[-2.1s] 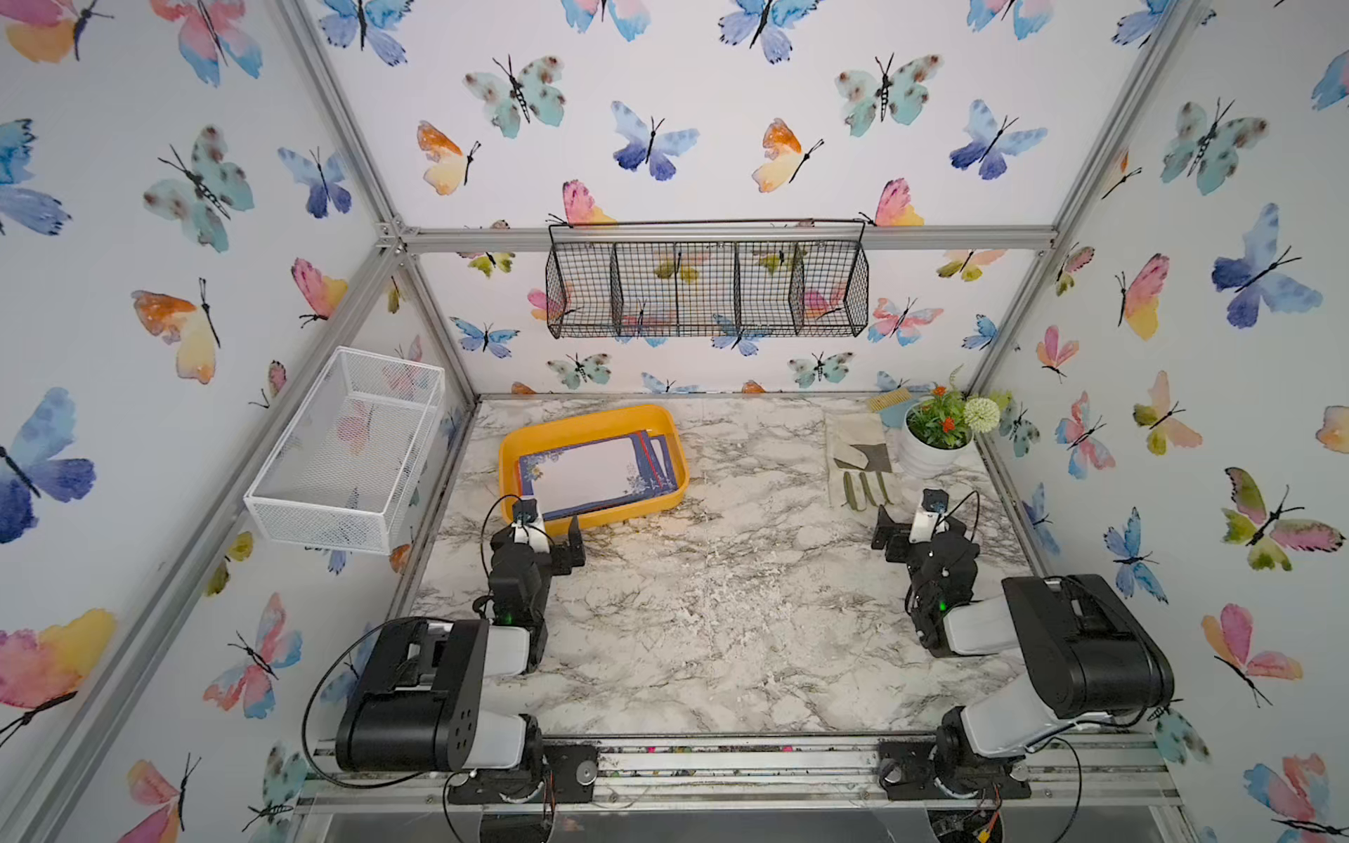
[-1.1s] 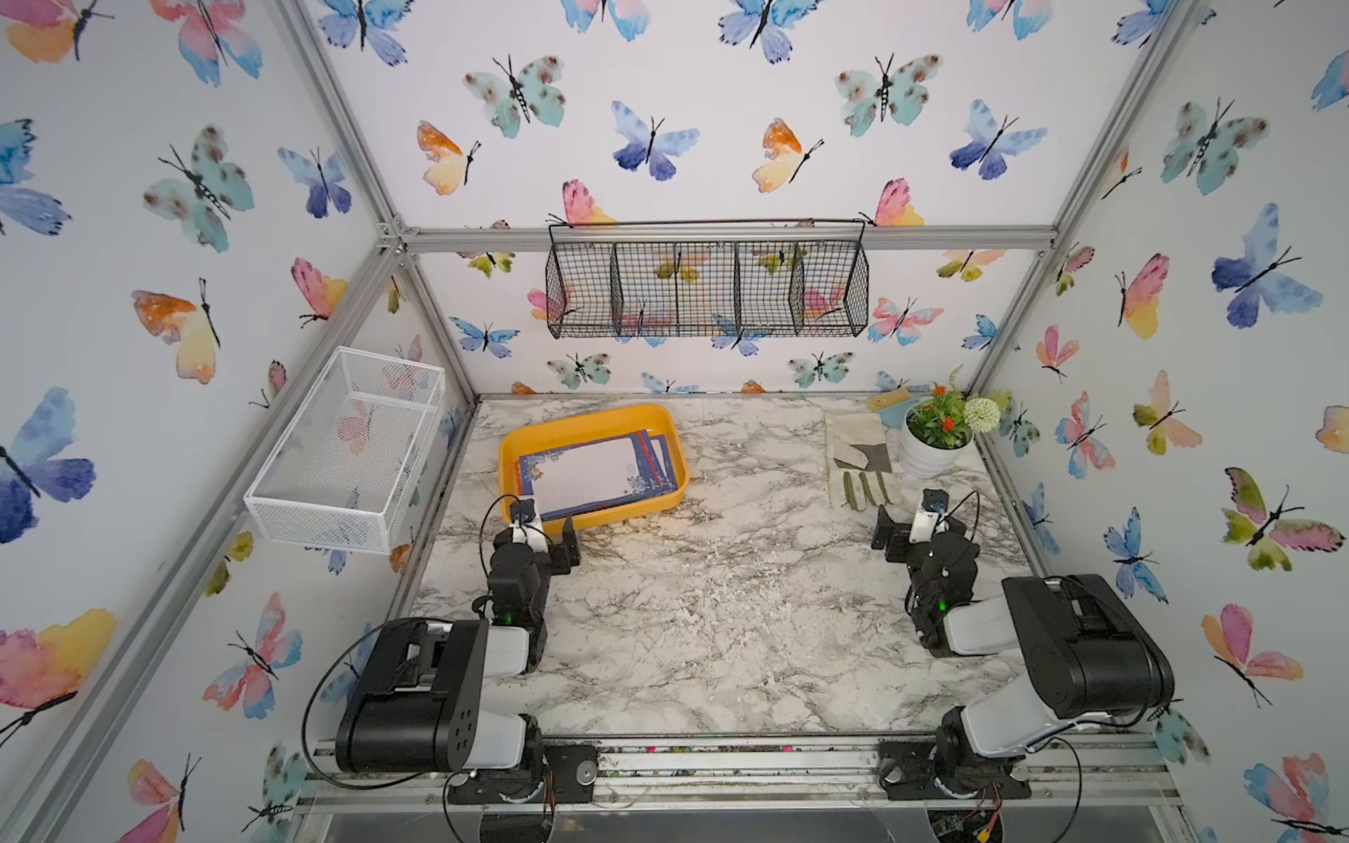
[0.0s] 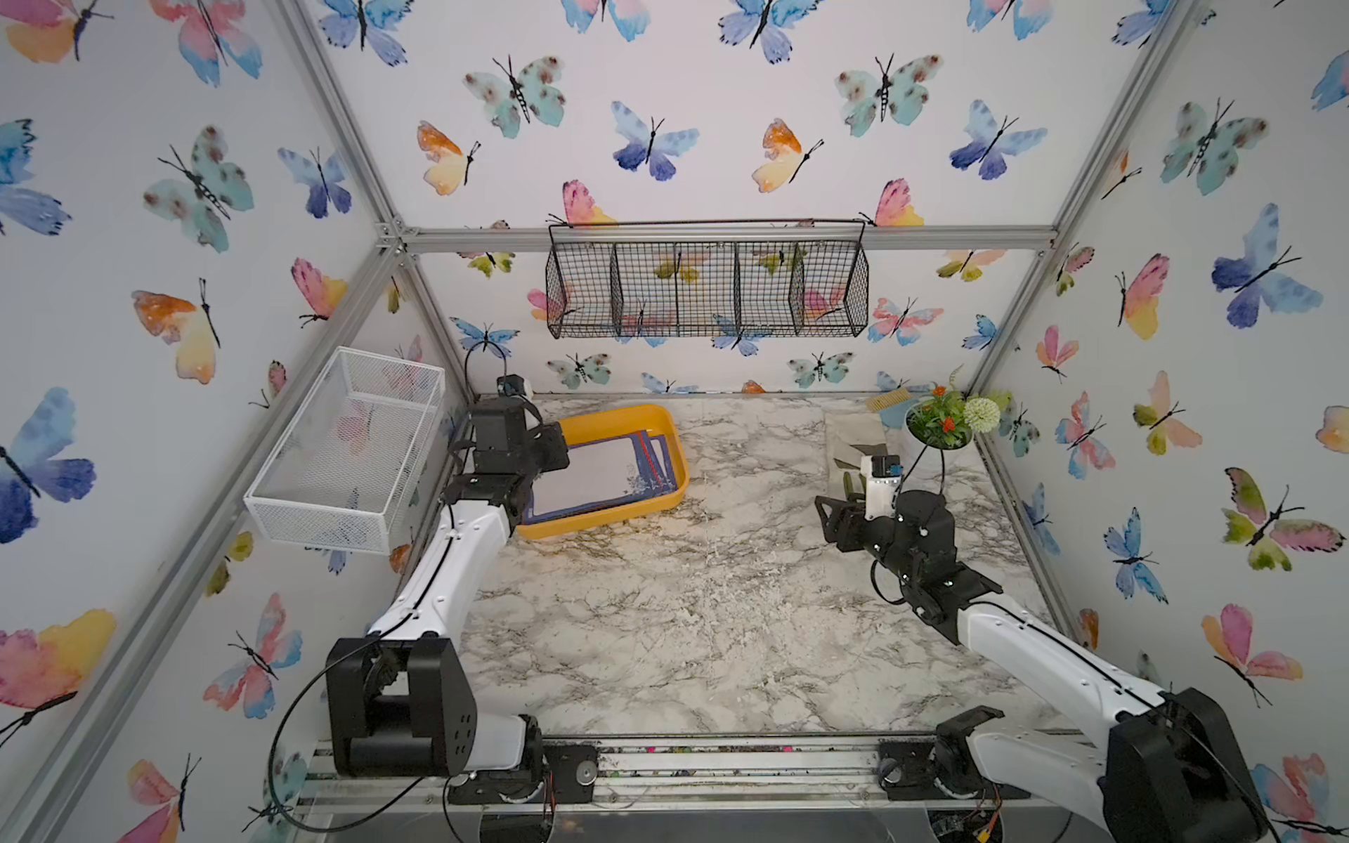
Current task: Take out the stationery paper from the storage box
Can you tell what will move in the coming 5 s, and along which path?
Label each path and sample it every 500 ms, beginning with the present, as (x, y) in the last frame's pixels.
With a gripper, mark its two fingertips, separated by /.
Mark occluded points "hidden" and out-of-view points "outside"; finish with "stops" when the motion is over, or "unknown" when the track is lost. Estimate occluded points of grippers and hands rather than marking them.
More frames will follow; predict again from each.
yellow storage box: (594, 468) (594, 468) (594, 468) (592, 472) (588, 485) (601, 533) (617, 560) stops
blue-bordered stationery paper: (586, 474) (586, 474) (586, 475) (585, 479) (582, 495) (598, 545) (615, 578) stops
robot's left gripper: (547, 433)/(548, 433) (560, 473)/(560, 473) (567, 487)/(567, 487) (579, 503)/(579, 503) (607, 518)/(608, 518) (647, 558)/(648, 558) (683, 576)/(684, 576) (683, 576)/(684, 576) (635, 546)/(636, 546) (584, 538)/(593, 536) (573, 541)/(590, 539)
robot's right gripper: (819, 498)/(848, 495) (736, 512)/(747, 509) (682, 504)/(690, 502) (661, 501)/(671, 499) (656, 509)/(667, 507) (670, 513)/(682, 511) (685, 512)/(697, 509) (688, 522)/(700, 519) (691, 553)/(701, 550) (686, 565)/(696, 562) (685, 574)/(694, 572)

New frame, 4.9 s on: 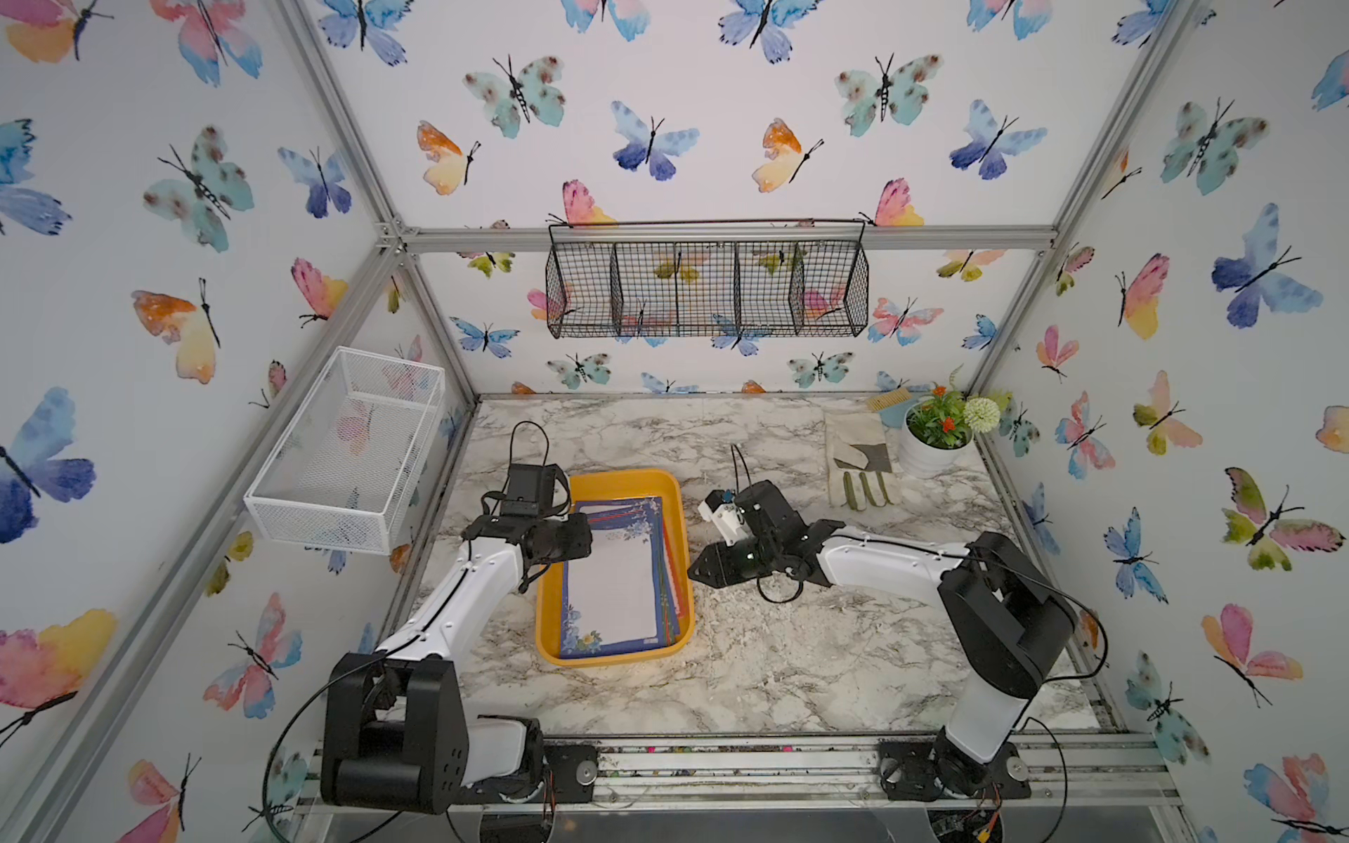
robot's left gripper: (574, 540)/(590, 537) (573, 544)/(591, 541) (569, 544)/(590, 541) (563, 562)/(590, 557) stops

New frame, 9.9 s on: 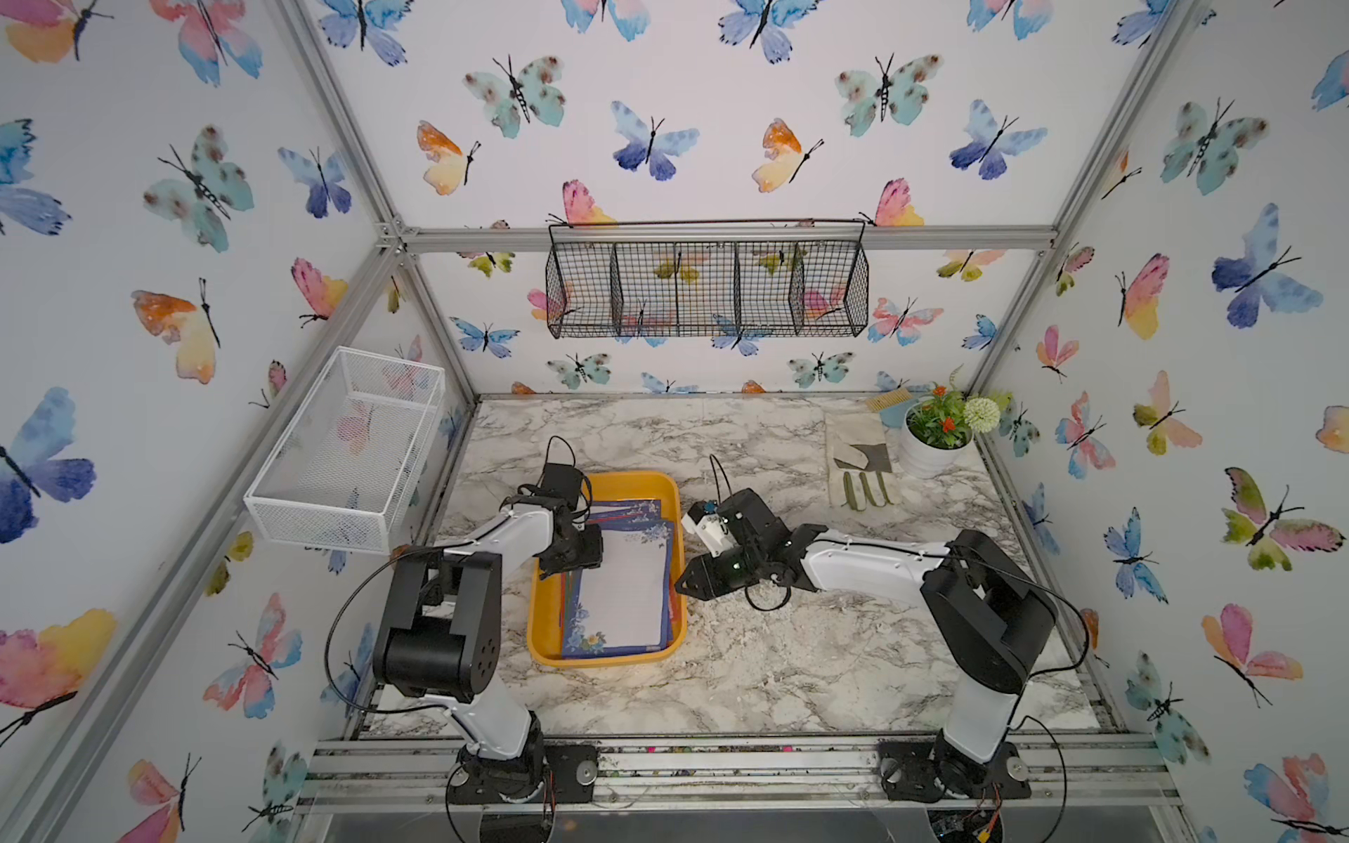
yellow storage box: (607, 567) (607, 567) (605, 569) (600, 586) (599, 597) (599, 600) (599, 601) (599, 601) (599, 595) (602, 580) (605, 570)
blue-bordered stationery paper: (622, 586) (630, 586) (634, 586) (638, 589) (640, 590) (642, 590) (639, 583) (624, 544) (606, 511) (586, 495) (580, 488)
robot's left gripper: (579, 562)/(599, 560) (588, 564)/(607, 561) (594, 566)/(610, 560) (604, 568)/(617, 562) (607, 570)/(618, 563) (613, 559)/(624, 552) (614, 559)/(616, 558) (592, 511)/(592, 511) (579, 472)/(579, 471) (567, 457)/(568, 456) (567, 456)/(567, 456)
robot's right gripper: (673, 586)/(683, 583) (669, 582)/(678, 579) (669, 579)/(674, 577) (666, 577)/(670, 576) (666, 578)/(669, 577) (665, 577)/(668, 577) (662, 577)/(676, 574) (666, 570)/(681, 567) (651, 559)/(664, 557) (655, 555)/(659, 555) (661, 545)/(668, 545)

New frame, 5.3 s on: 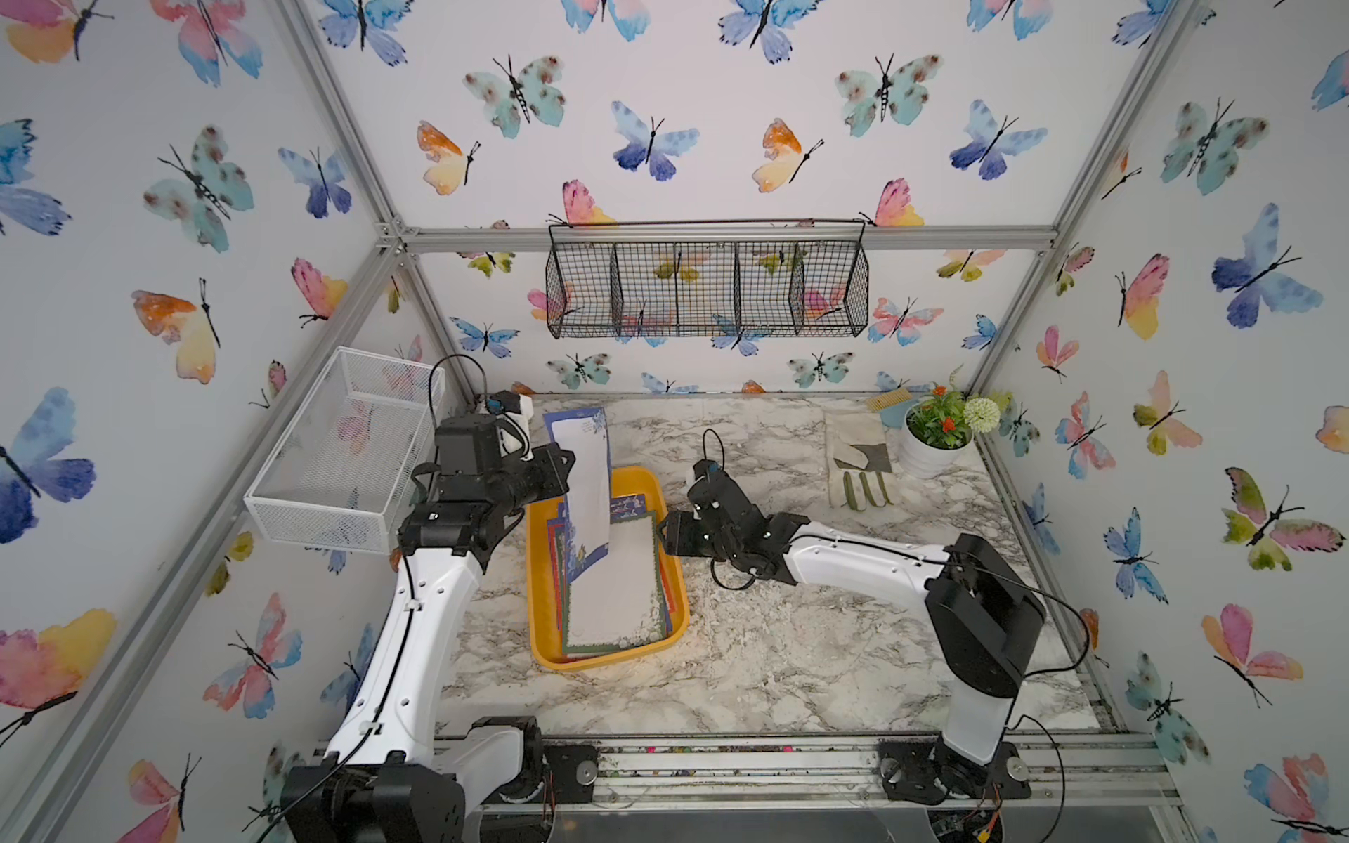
blue-bordered stationery paper: (582, 487) (651, 449) (740, 466) (746, 471) (748, 470) (747, 465) (747, 480) (761, 524) (777, 554) (774, 563) (774, 565)
robot's left gripper: (570, 456)/(571, 456) (643, 429)/(643, 429) (707, 436)/(707, 436) (701, 440)/(701, 441) (699, 429)/(699, 430) (688, 428)/(689, 433) (580, 414)/(624, 418) (514, 426)/(569, 418) (520, 431)/(574, 423) stops
robot's right gripper: (654, 527)/(678, 528) (698, 533)/(738, 492) (770, 491)/(819, 441) (778, 503)/(799, 455) (768, 499)/(771, 487) (768, 492)/(768, 491) (760, 502)/(760, 501) (772, 524)/(772, 523) (780, 548)/(781, 548) (788, 552)/(803, 554) (805, 544)/(826, 546)

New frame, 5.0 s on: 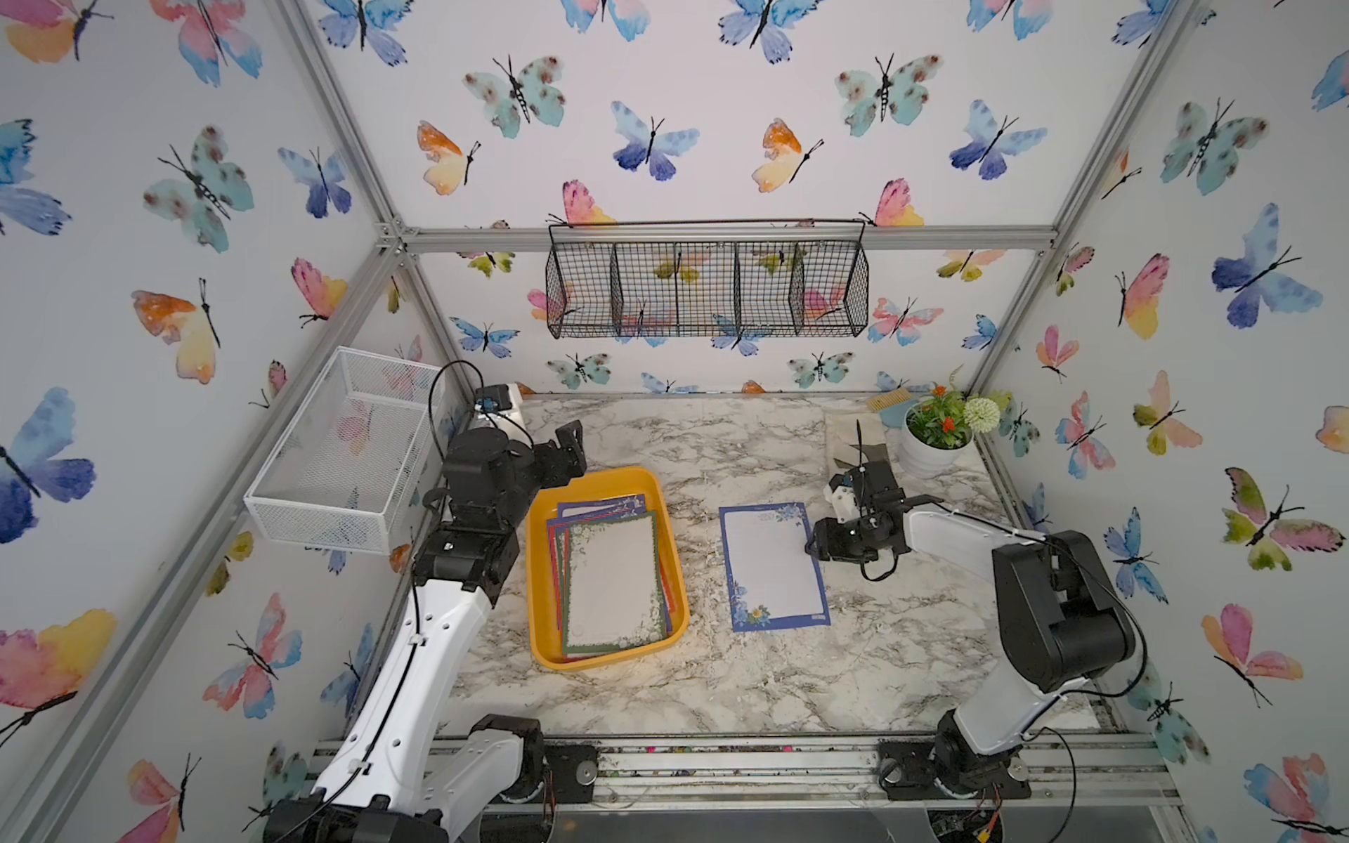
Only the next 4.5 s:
robot's left gripper: (523, 433)/(576, 424) (527, 436)/(579, 429) (528, 441)/(572, 435) (535, 460)/(573, 455) (565, 503)/(595, 498) (571, 535)/(594, 531) (565, 544)/(589, 541) (567, 551)/(591, 549) stops
robot's right gripper: (805, 545)/(826, 546) (824, 523)/(847, 525) (823, 514)/(842, 516) (798, 495)/(816, 496) (703, 511)/(718, 511) (667, 543)/(682, 542) stops

